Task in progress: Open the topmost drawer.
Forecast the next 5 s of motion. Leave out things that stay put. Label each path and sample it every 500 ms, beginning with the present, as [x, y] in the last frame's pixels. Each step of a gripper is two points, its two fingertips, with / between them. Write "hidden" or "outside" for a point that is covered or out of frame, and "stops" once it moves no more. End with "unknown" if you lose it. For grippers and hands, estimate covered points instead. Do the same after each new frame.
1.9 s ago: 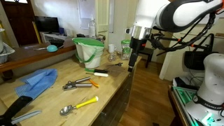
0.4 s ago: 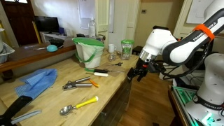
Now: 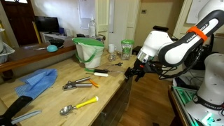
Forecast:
gripper: [135, 81]/[126, 82] [138, 88]/[128, 88] [136, 91]/[126, 90] [133, 94]/[123, 92] [129, 96]/[121, 95] [128, 97]/[119, 96] [126, 96]/[120, 95] [124, 95]/[119, 94] [123, 95]/[118, 93] [121, 95]/[118, 94] [122, 96]/[119, 94]

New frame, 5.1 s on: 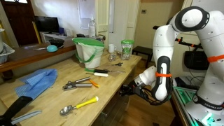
gripper: [122, 96]/[119, 95] [127, 99]/[124, 97] [129, 100]/[126, 98] [125, 98]/[123, 97] [127, 96]/[125, 95] [132, 92]/[130, 91] [134, 87]/[131, 87] [129, 94]/[129, 94] [124, 90]/[124, 90] [124, 92]/[124, 92] [120, 95]/[120, 95]

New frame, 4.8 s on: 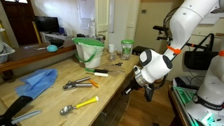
gripper: [122, 94]/[122, 94] [119, 97]/[119, 97] [118, 97]/[118, 98] [117, 98]/[116, 98] [116, 97]/[116, 97] [116, 96]/[116, 96] [117, 98]/[117, 98] [127, 110]/[127, 110] [122, 102]/[122, 102] [116, 94]/[116, 94] [116, 95]/[116, 95]

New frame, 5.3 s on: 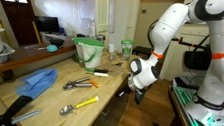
wide grey drawer with metal handle: [115, 99] [116, 99] [118, 99] [121, 100] [124, 101] stops
gripper: [117, 96]/[117, 96] [118, 97]/[118, 97] [123, 99]/[123, 99] [135, 106]/[135, 106] [140, 108]/[140, 108] [142, 106]/[142, 106] [146, 106]/[146, 106] [142, 82]/[142, 82] [134, 68]/[134, 68] [135, 78]/[135, 78] [137, 86]/[137, 86]

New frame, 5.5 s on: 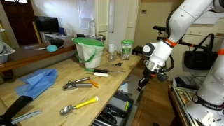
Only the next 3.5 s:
wide grey drawer with metal handle: [125, 101] [126, 101] [131, 102] [136, 102] [138, 103] stops
gripper: [139, 91]/[139, 91] [140, 93]/[140, 93] [149, 100]/[149, 100] [150, 101]/[150, 101] [147, 92]/[146, 93] [145, 87]/[141, 91] [142, 86]/[138, 92] unknown

